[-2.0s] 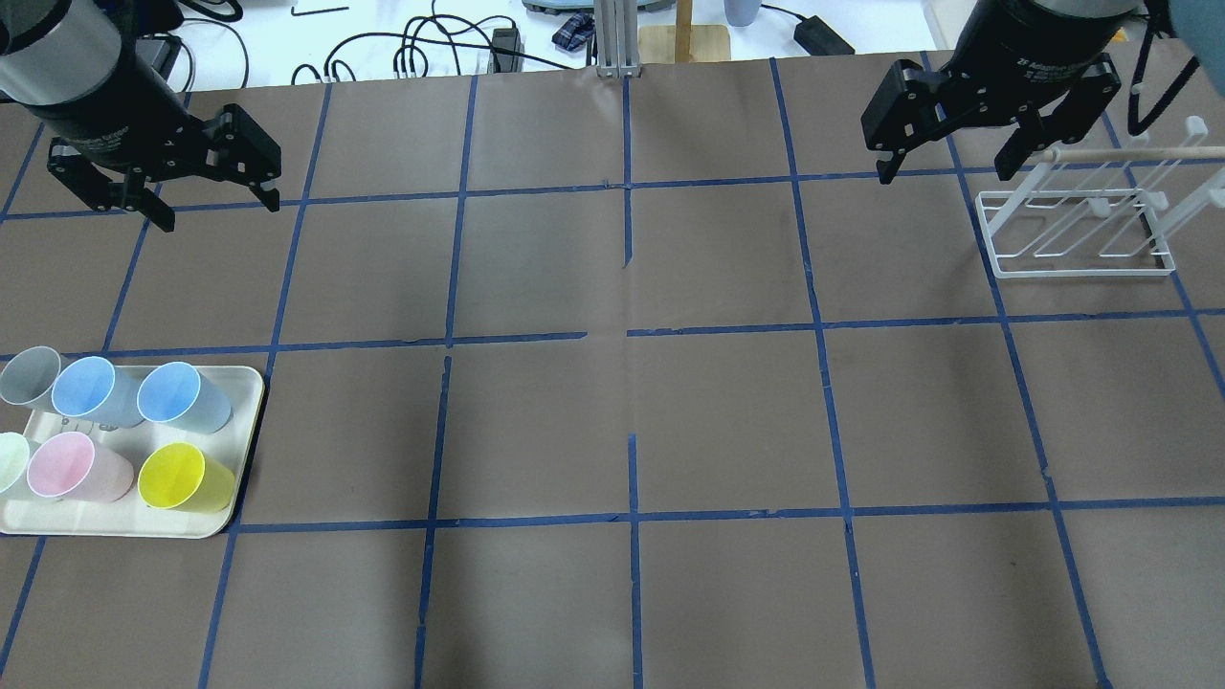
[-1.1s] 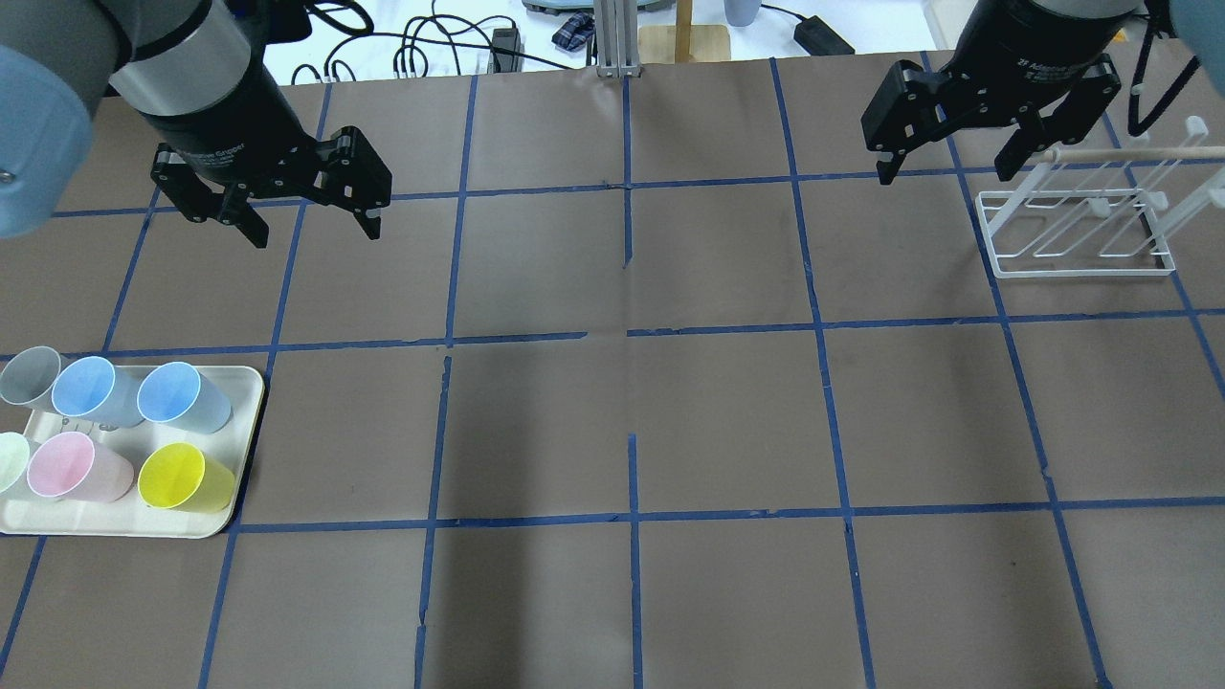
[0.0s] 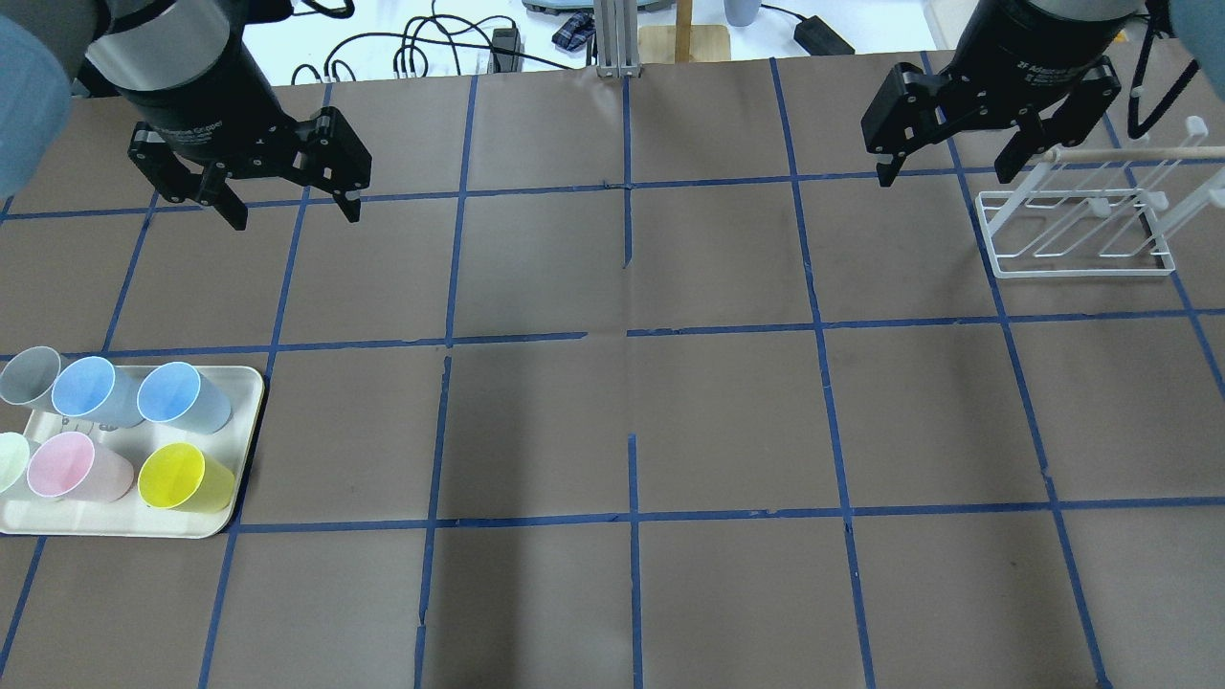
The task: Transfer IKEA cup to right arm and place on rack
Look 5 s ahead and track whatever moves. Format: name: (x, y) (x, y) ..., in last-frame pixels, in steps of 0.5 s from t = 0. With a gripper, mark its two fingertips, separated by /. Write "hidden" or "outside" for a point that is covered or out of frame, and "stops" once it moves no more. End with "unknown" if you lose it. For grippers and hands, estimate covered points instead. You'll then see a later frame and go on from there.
pale grey plastic cup: (36, 379) (36, 379) (36, 379) (36, 379) (36, 379) (36, 379) (36, 379) (35, 381) (33, 382) (24, 377) (0, 327)
robot's left gripper: (251, 223)/(354, 215) (189, 217)/(291, 209) (5, 278)/(98, 268) outside outside outside outside/(18, 384) outside/(43, 395) (13, 394)/(45, 398) (21, 392)/(23, 392) outside

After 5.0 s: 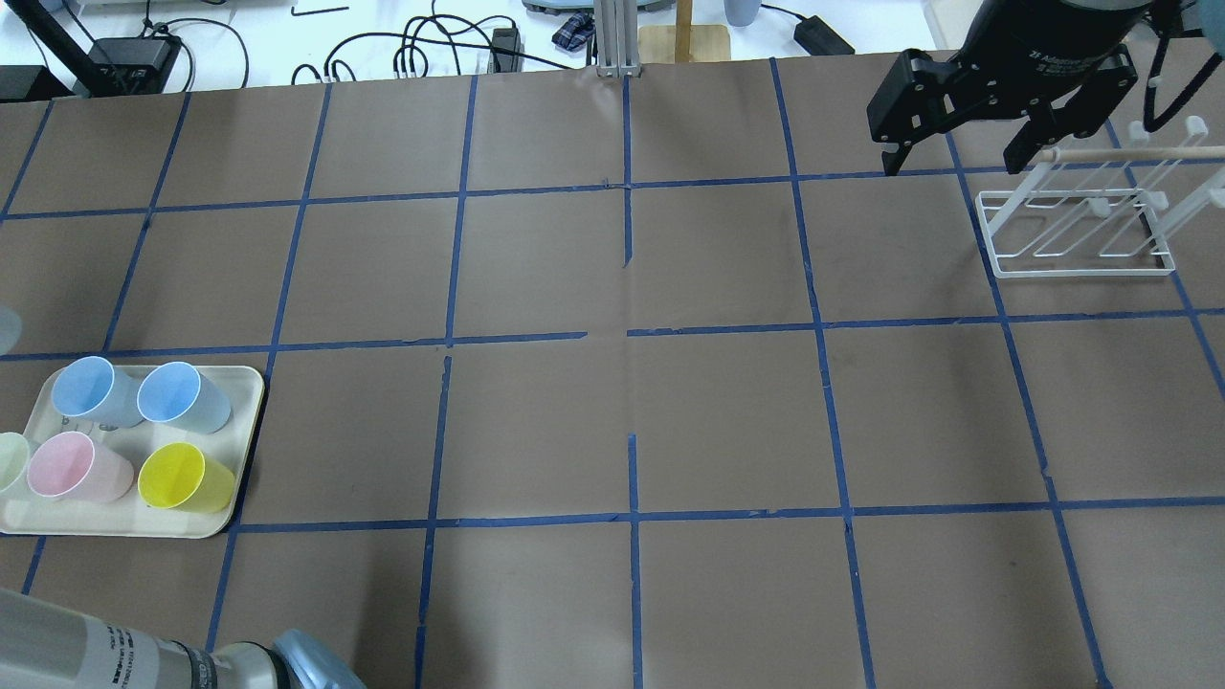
pale grey plastic cup: (0, 327) (69, 188) (169, 128) (275, 124) (381, 137) (486, 149) (538, 130) (548, 121) (563, 109) stops
robot's left gripper: outside (66, 195)/(67, 194) (186, 151)/(186, 149) (362, 134)/(361, 132) (465, 161)/(465, 159) (515, 180)/(514, 178) (555, 156)/(555, 154) (564, 144)/(563, 142) (581, 133)/(580, 131) stops
robot's right gripper: (893, 166)/(1005, 165) (857, 168)/(963, 175) (776, 166)/(873, 187) (683, 156)/(773, 208) (602, 74)/(675, 167) (651, 38)/(709, 141) (640, 23)/(675, 137) (626, 21)/(650, 141) (610, 35)/(637, 152) (603, 26)/(628, 146) (603, 22)/(626, 143)

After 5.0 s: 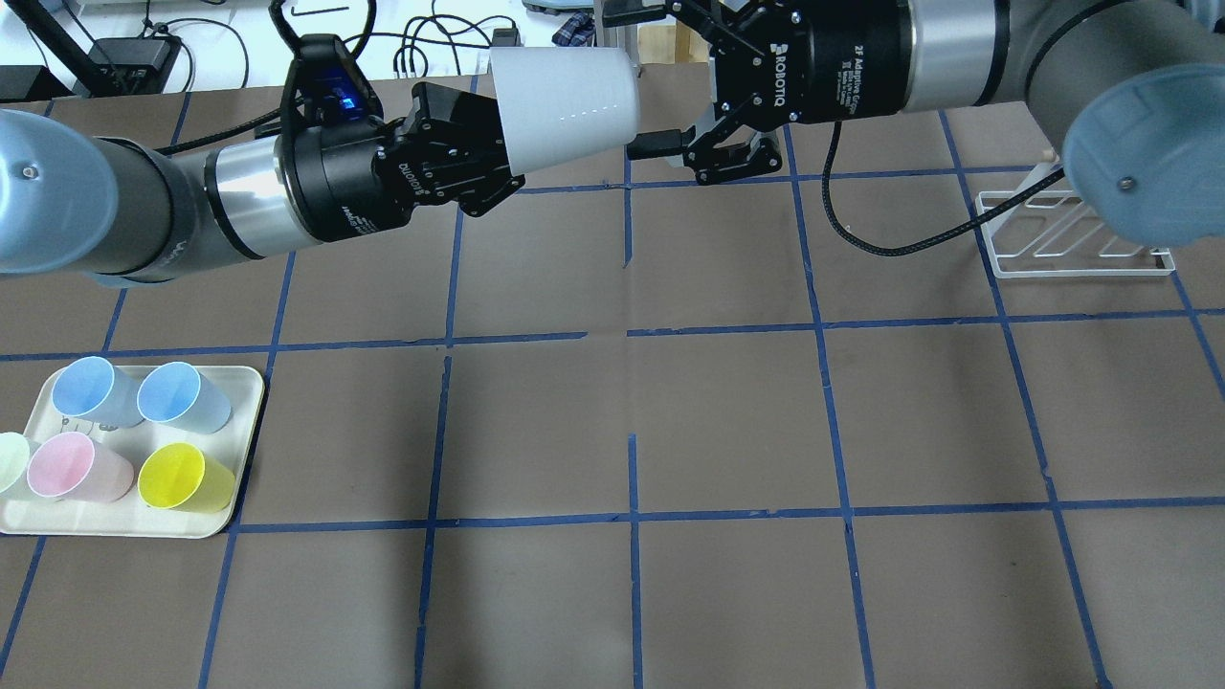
pale grey plastic cup: (565, 105) (565, 105) (563, 103) (561, 102) (565, 99) (599, 132) (687, 210) (844, 253) (993, 244) (1085, 230) (1103, 210)
robot's left gripper: (582, 131)/(582, 128) (582, 129)/(582, 127) (582, 128)/(582, 126) (582, 141)/(576, 107) (541, 147)/(521, 73) (455, 152)/(428, 81) (317, 192)/(287, 126) (280, 213)/(294, 168) (296, 203)/(366, 193) (250, 184)/(347, 179) (249, 186)/(347, 173)
robot's right gripper: (603, 22)/(626, 143) (599, 23)/(620, 135) (594, 39)/(610, 124) (593, 38)/(609, 122) (598, 35)/(613, 119) (616, 43)/(634, 124) (689, 172)/(729, 219) (837, 206)/(895, 222) (1018, 198)/(1079, 200) (1117, 185)/(1177, 174) (1118, 164)/(1174, 148)

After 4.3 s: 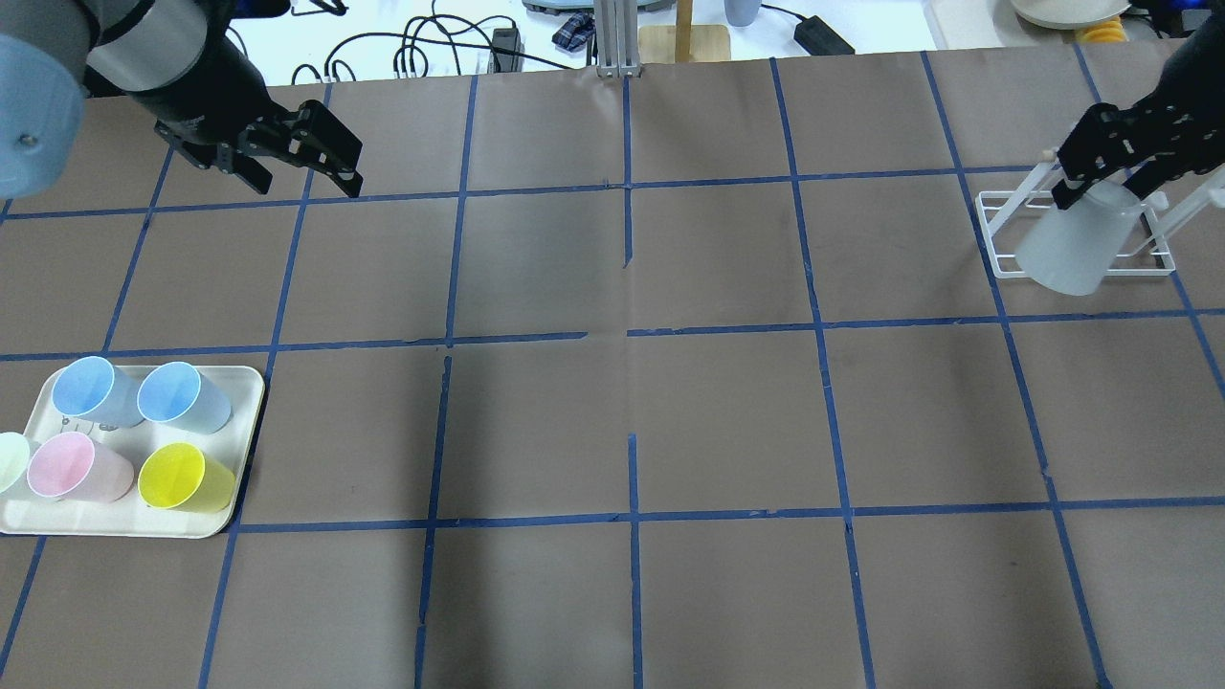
pale grey plastic cup: (1078, 239) (1096, 218) (1114, 198) (1128, 181) (1119, 189) (1104, 202) (1091, 218) stops
robot's left gripper: (263, 183)/(352, 186) (244, 188)/(343, 178) (236, 180)/(335, 169) (230, 174)/(328, 165) (229, 172)/(327, 164) (229, 172)/(327, 164) (223, 172)/(321, 164) (220, 170)/(319, 162) (215, 171)/(313, 164) (219, 180)/(316, 176) (227, 191)/(323, 186)
robot's right gripper: (1089, 195)/(1151, 189) (1121, 171)/(1178, 156) (1120, 154)/(1175, 137) (1114, 151)/(1168, 134) (1102, 163)/(1155, 146) (1099, 167)/(1150, 151) (1096, 161)/(1169, 137) (1121, 129)/(1204, 103) (1091, 133)/(1186, 114) (936, 180)/(1044, 176) (830, 202)/(940, 195)

